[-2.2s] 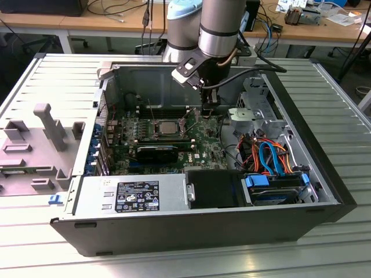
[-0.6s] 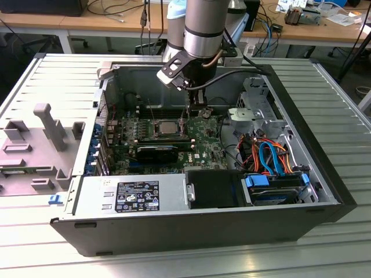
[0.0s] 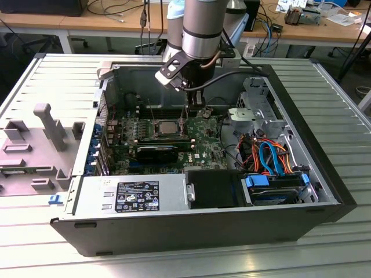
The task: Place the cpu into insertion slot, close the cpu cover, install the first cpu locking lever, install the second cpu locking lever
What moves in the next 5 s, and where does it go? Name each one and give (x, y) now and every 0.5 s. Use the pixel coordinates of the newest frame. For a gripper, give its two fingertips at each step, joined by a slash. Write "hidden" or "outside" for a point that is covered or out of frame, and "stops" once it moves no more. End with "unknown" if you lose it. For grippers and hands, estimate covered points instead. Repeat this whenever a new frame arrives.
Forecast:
metal CPU socket cover: (184, 119) (183, 119) (182, 119) (181, 119) (178, 121) (175, 123) (172, 125) (169, 127) stops
gripper: (191, 116)/(191, 115) (190, 116)/(190, 116) (189, 117)/(189, 117) (187, 118)/(187, 118) (185, 118)/(185, 118) (181, 120)/(181, 119) (178, 121)/(178, 121) (172, 125)/(172, 124) (165, 127)/(165, 127) (163, 129)/(163, 128) (162, 129)/(162, 129)

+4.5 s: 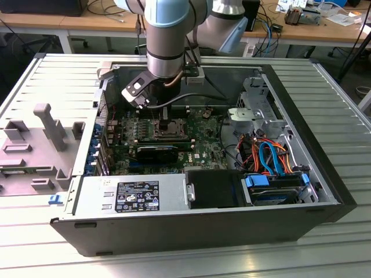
gripper: (163, 129)/(163, 128) (162, 129)/(162, 129) (163, 127)/(163, 127) (170, 127)/(170, 127) (173, 126)/(173, 125) (174, 122)/(174, 122) (174, 117)/(174, 117) stops

